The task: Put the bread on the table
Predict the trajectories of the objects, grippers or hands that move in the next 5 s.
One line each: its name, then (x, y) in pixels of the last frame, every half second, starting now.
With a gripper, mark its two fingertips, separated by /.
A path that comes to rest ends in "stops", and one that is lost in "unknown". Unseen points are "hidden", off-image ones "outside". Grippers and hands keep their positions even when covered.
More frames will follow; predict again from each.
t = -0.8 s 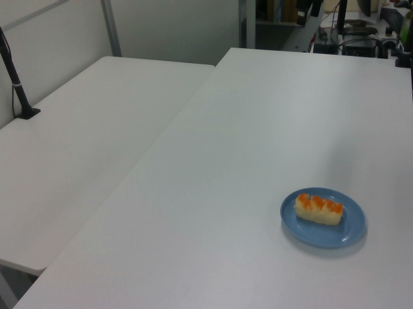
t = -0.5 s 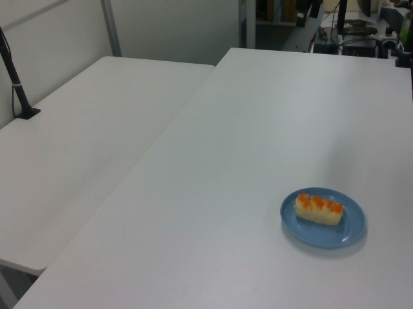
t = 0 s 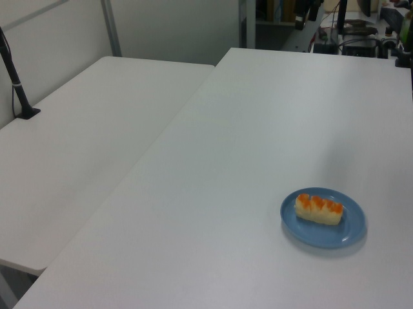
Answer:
yellow bread with orange top: (319, 209) (319, 209) (319, 209) (319, 209) (319, 209) (319, 209) (319, 210) (310, 176) (299, 134) (294, 127) (292, 133)
gripper: (312, 21)/(299, 30) (312, 22)/(299, 31) (307, 51)/(298, 63) (315, 103)/(313, 118) (311, 158)/(308, 175) (312, 193)/(308, 211) (311, 209)/(310, 217) (308, 178)/(307, 186) (290, 125)/(289, 131) (289, 121)/(287, 126) (287, 130)/(285, 136)

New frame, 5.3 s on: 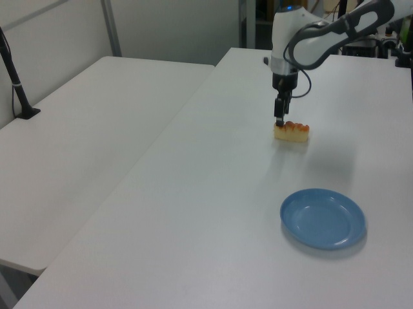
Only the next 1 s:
gripper: (285, 116)/(280, 127) (294, 66)/(282, 78) (318, 27)/(303, 37)

